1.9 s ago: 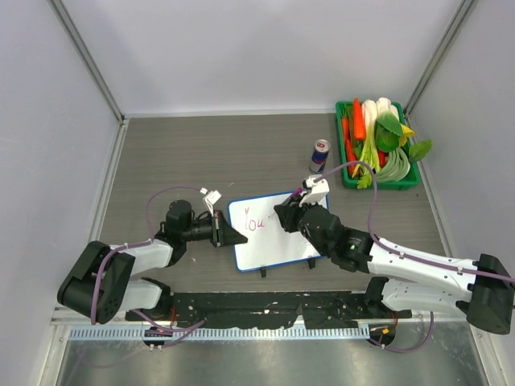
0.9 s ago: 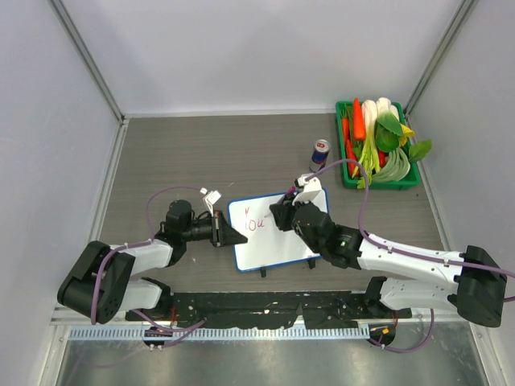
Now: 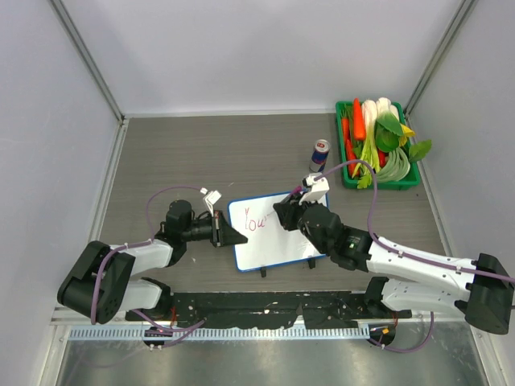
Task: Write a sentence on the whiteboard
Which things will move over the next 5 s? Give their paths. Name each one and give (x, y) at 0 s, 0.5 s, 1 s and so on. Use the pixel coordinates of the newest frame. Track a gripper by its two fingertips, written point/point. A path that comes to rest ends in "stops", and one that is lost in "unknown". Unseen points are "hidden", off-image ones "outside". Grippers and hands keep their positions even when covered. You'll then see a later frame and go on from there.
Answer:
magenta-capped marker: (283, 201) (284, 203) (285, 207) (285, 208) (286, 206) (289, 205) stops
robot's right gripper: (277, 205)/(279, 205) (278, 207)/(280, 207) (279, 212)/(281, 211) (279, 212)/(281, 212) (280, 209)/(282, 208) (281, 207)/(284, 206) (285, 208)/(288, 208) (283, 210)/(285, 210) (284, 210)/(287, 210) stops

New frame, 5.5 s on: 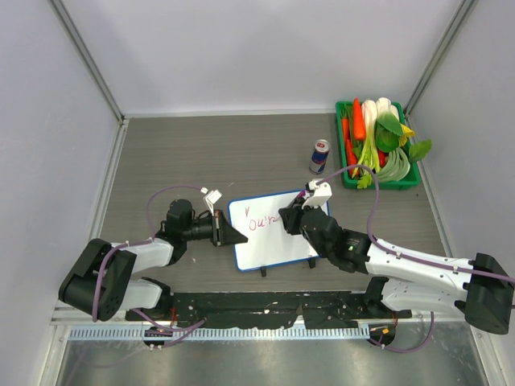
magenta-capped marker: (290, 205) (293, 207) (297, 206) (303, 204) (295, 203) (300, 190) (304, 191) (301, 199) stops
robot's right gripper: (283, 210)/(285, 210) (286, 212)/(288, 212) (288, 211)/(290, 211) (295, 208)/(297, 207) (288, 212)/(290, 212) (281, 199)/(283, 198) (299, 190)/(301, 190) (298, 205)/(300, 205) stops

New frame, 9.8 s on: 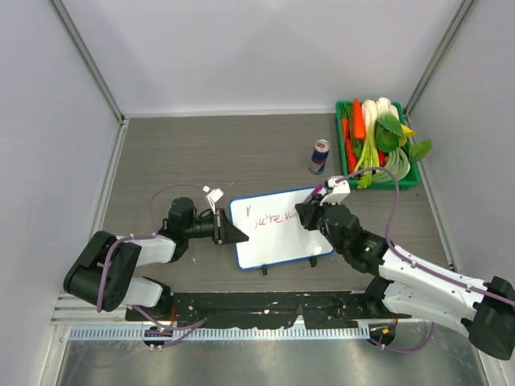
magenta-capped marker: (307, 201) (310, 201) (309, 199) (307, 198) (308, 200) (310, 202) (312, 199) (315, 194) (315, 197) stops
robot's right gripper: (299, 205)/(301, 205) (303, 205)/(305, 205) (302, 202)/(305, 202) (300, 202)/(302, 202) (299, 206)/(301, 205) (303, 209)/(306, 209) (305, 201)/(307, 201) (309, 197)/(312, 197) (306, 201)/(309, 201) stops

